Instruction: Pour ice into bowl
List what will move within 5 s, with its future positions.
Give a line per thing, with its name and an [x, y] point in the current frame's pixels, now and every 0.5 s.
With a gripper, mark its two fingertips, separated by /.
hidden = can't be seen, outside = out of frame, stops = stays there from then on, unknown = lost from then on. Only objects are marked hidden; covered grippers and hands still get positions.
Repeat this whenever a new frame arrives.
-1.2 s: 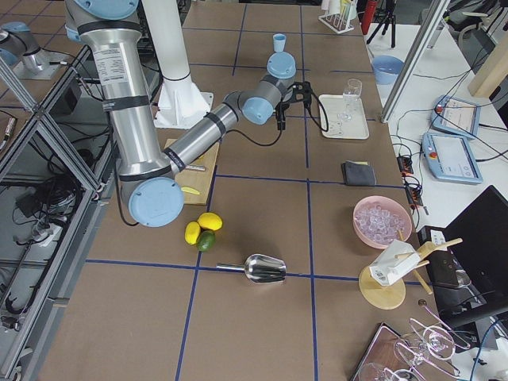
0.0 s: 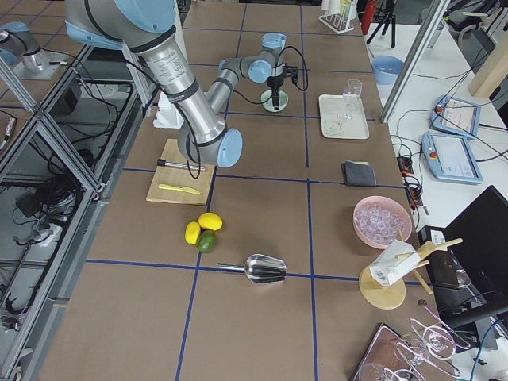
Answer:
light green bowl: [275, 101] [275, 101] [276, 101] [277, 102] [280, 104] [278, 119] [270, 157] [264, 185] [260, 200] stops
robot's right gripper: [277, 98]/[277, 110] [276, 101]/[276, 113] [276, 107]/[276, 113] [277, 108]/[277, 108] [282, 104]/[282, 104] [281, 127]/[281, 128] [270, 172]/[270, 173] [264, 203]/[264, 204] [262, 213]/[262, 214] [262, 214]/[262, 219] [269, 208]/[270, 225]

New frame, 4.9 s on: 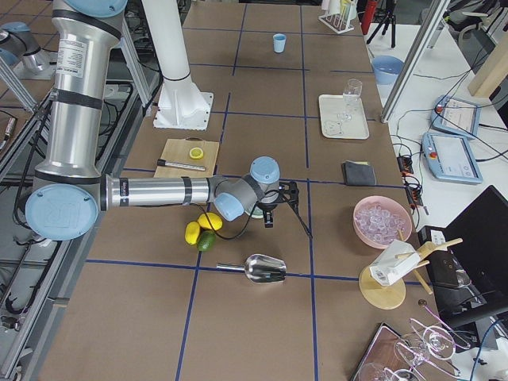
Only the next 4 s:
robot's right gripper: [267, 209]/[268, 223] [274, 216]/[277, 239] [268, 246]/[273, 273] [260, 259]/[263, 287] [254, 259]/[256, 287] [255, 253]/[258, 282] stops

